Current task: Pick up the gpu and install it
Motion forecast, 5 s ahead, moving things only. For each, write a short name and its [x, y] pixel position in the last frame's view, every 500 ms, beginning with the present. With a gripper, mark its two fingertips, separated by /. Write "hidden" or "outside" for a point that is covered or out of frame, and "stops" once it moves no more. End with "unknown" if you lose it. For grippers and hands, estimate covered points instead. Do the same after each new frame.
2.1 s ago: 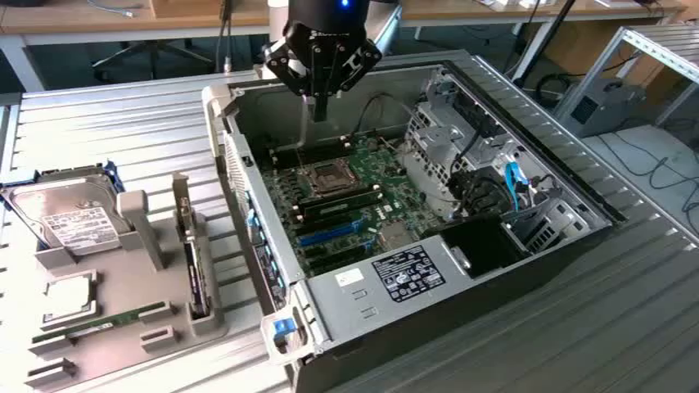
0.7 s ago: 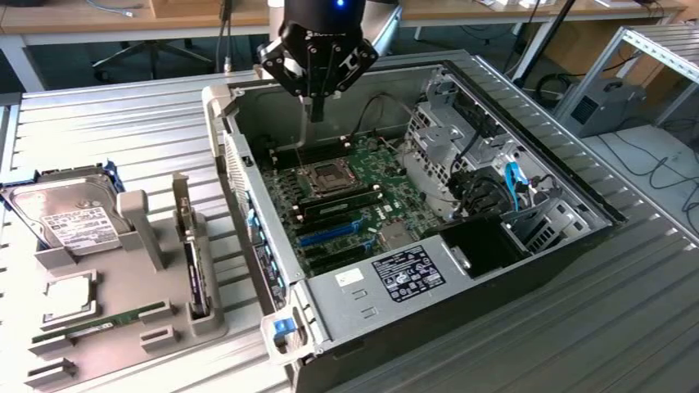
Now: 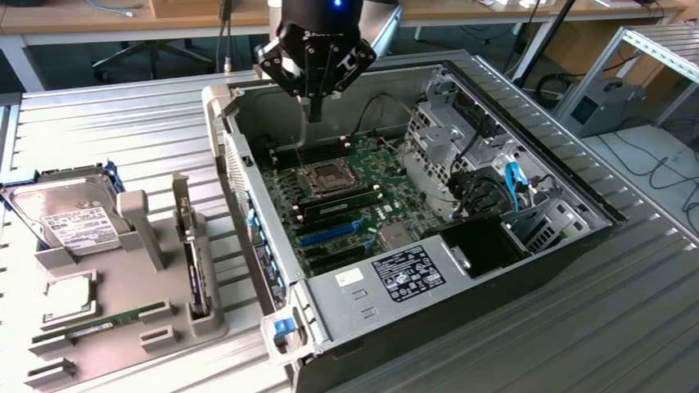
gripper: [314, 117]/[313, 117] [313, 117]/[312, 117] [305, 118]/[304, 118] [298, 120]/[297, 120] [296, 120]/[296, 120] [294, 120]/[294, 120] [292, 121]/[292, 121] [290, 121]/[290, 121] stops

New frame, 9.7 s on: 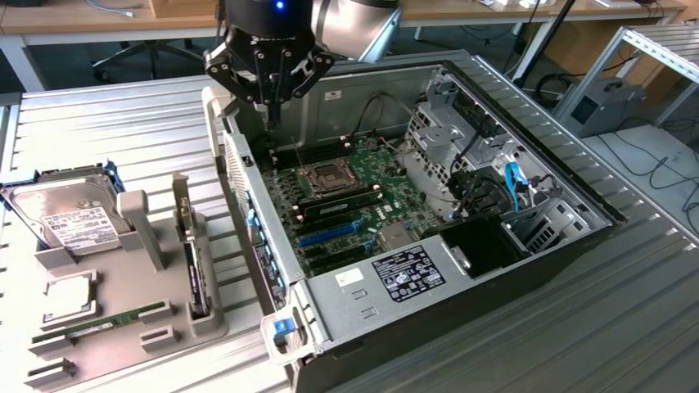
gripper: [274, 124]/[274, 124] [273, 124]/[273, 124] [272, 125]/[271, 125] [270, 125]/[270, 125] [268, 125]/[268, 126] [266, 126]/[266, 126] [265, 126]/[264, 126] [263, 126]/[263, 127] stops

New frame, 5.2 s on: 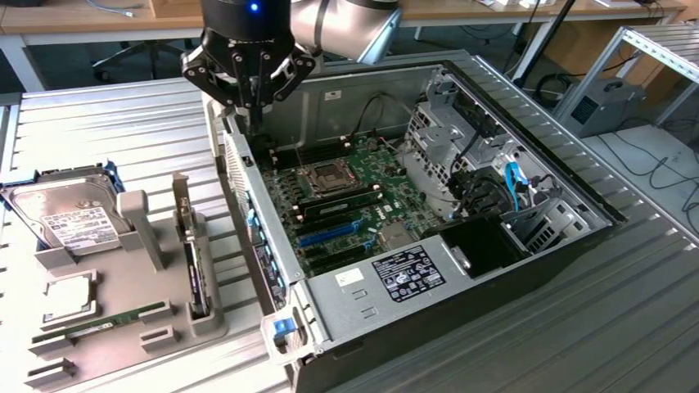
gripper: [257, 128]/[256, 128] [254, 128]/[254, 128] [251, 129]/[251, 129] [248, 130]/[248, 130] [246, 130]/[245, 130] [243, 131]/[243, 131] [241, 131]/[241, 131] [239, 132]/[239, 132] [237, 132]/[237, 132] stops

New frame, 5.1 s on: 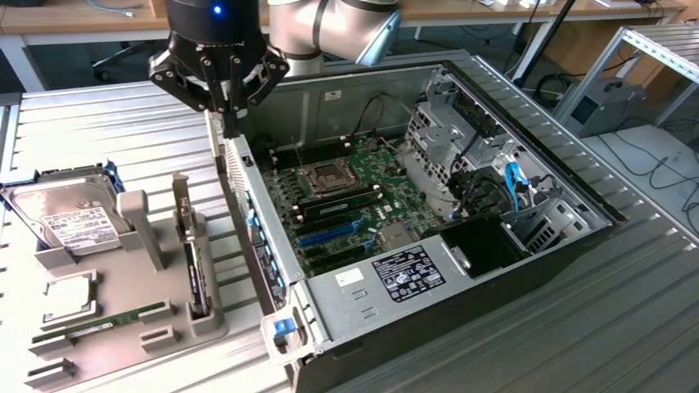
gripper: [233, 133]/[233, 133] [231, 133]/[231, 133] [228, 134]/[227, 134] [225, 134]/[225, 135] [223, 135]/[223, 135] [222, 135]/[221, 135] [220, 136]/[219, 136] [219, 136]/[218, 136] stops

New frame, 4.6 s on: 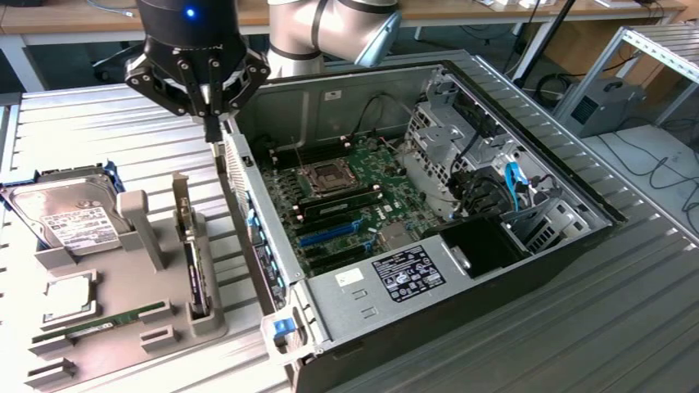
gripper: [216, 137]/[215, 137] [214, 137]/[214, 137] [213, 138]/[212, 138] [211, 138]/[211, 138] [210, 138]/[209, 139] [208, 139]/[208, 139] [207, 139]/[206, 139] [205, 140]/[204, 140] [203, 140]/[202, 141] stops

